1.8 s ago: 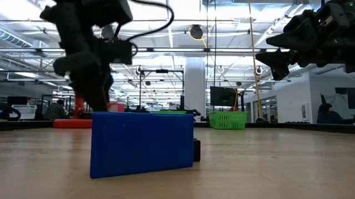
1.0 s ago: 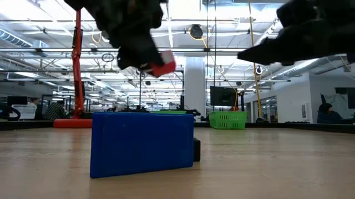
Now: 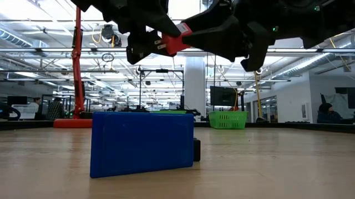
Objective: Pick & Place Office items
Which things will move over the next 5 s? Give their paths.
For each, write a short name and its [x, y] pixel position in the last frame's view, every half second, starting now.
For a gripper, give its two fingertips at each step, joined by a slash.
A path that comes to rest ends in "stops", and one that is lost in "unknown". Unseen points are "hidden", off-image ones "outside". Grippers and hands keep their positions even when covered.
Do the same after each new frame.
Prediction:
red wall charger: [176, 39] [177, 33] [178, 30] [178, 35] [183, 37] [194, 32] [204, 49] [214, 67] [228, 94] [233, 101] [233, 109]
robot's left gripper: [176, 53]/[178, 38] [180, 45]/[182, 27] [179, 47]/[182, 28] [180, 50]/[180, 20] [181, 43]/[184, 21] [157, 20]/[163, 7] [142, 38]/[149, 27] [131, 52]/[137, 43] [130, 51]/[137, 43] [130, 51]/[137, 46] [131, 53]/[137, 48]
robot's right gripper: [188, 34]/[185, 23] [187, 32]/[183, 23] [189, 31]/[185, 26] [188, 31]/[184, 30] [191, 38]/[186, 39] [206, 28]/[199, 35] [217, 42]/[214, 48] [215, 67]/[217, 70] [229, 90]/[233, 91] [237, 99]/[242, 100] [235, 106]/[241, 107]

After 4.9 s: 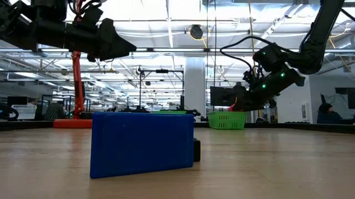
robot's left gripper: [130, 53]/[137, 48] [130, 55]/[137, 50] [130, 55]/[137, 50] [135, 62]/[138, 51] [134, 75]/[135, 62] [149, 115]/[161, 109] [144, 129]/[160, 130] [145, 128]/[156, 132] [145, 126]/[157, 131] [152, 122]/[164, 127] [150, 127]/[161, 131]
robot's right gripper: [235, 107]/[241, 108] [233, 96]/[240, 98] [221, 64]/[225, 69] [218, 39]/[216, 48] [226, 26]/[218, 38] [225, 31]/[217, 44] [225, 33]/[218, 45] stops

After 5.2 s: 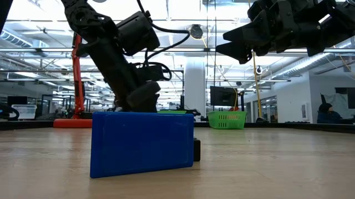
white power adapter: hidden hidden hidden hidden hidden hidden hidden [177, 68] [183, 48] [189, 29] [187, 34]
robot's left gripper: [150, 128]/[161, 131] [152, 125]/[164, 128] [151, 126]/[164, 128] [152, 132]/[165, 136] [153, 132]/[163, 135] [152, 132]/[163, 135] [154, 132]/[161, 135] [170, 94]/[178, 85] [187, 50]/[191, 29] [190, 44]/[194, 21] [187, 50]/[191, 28]
robot's right gripper: [225, 35]/[218, 46] [225, 35]/[218, 46] [225, 34]/[218, 46] [225, 35]/[218, 46] [225, 35]/[218, 46] [225, 35]/[218, 46] [225, 35]/[218, 46] [225, 38]/[218, 47] [226, 38]/[218, 34] [205, 34]/[196, 28] [193, 31]/[187, 24]

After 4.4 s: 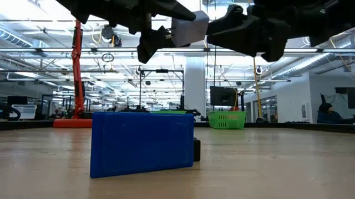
white power adapter: [189, 28] [188, 33] [186, 38] [188, 37] [191, 37] [201, 36] [211, 35] [217, 40] [217, 53] [223, 70] [227, 82]
robot's left gripper: [191, 42]/[194, 20] [187, 49]/[191, 28] [186, 50]/[191, 28] [190, 51]/[192, 12] [169, 37]/[173, 6] [142, 34]/[145, 13] [140, 23]/[145, 6] [126, 44]/[125, 25] [104, 38]/[99, 15] [105, 42]/[99, 22] [105, 42]/[99, 22]
robot's right gripper: [209, 35]/[201, 28] [193, 31]/[187, 24] [193, 34]/[189, 29] [192, 35]/[188, 34] [198, 24]/[194, 26] [209, 15]/[205, 21] [219, 24]/[215, 29] [219, 25]/[216, 30] [217, 46]/[217, 50] [222, 64]/[224, 67] [227, 84]/[230, 86]

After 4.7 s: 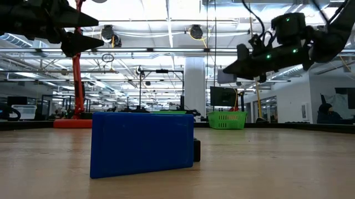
white power adapter: [227, 76] [226, 88] [225, 100] hidden hidden hidden hidden hidden hidden hidden hidden
robot's left gripper: [105, 42]/[99, 22] [105, 42]/[99, 22] [105, 42]/[99, 21] [105, 41]/[99, 22] [105, 42]/[98, 21] [105, 41]/[99, 22] [105, 37]/[99, 15] [107, 45]/[103, 19] [109, 68]/[110, 43] [132, 66]/[128, 26] [139, 83]/[134, 40]
robot's right gripper: [226, 70]/[229, 73] [227, 90]/[230, 92] [223, 100]/[227, 102] [219, 93]/[227, 96] [212, 61]/[215, 69] outside/[234, 3] outside outside/[245, 10] outside/[248, 9] [262, 1]/[246, 16] outside/[244, 8]

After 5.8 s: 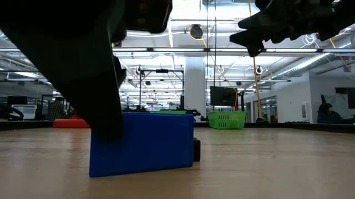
blue rectangular case: [141, 144] [141, 142] [141, 142] [143, 140] [148, 123] [163, 71] [189, 6] [195, 18] [192, 35] [187, 51] [180, 60]
robot's left gripper: [123, 141]/[120, 139] [120, 144]/[113, 148] [133, 140]/[131, 138] [134, 139]/[134, 138] [136, 137]/[135, 137] [162, 58]/[164, 52] [187, 8]/[191, 1] [194, 19]/[198, 15] [193, 39]/[196, 37] [186, 53]/[190, 51] [179, 61]/[182, 60]

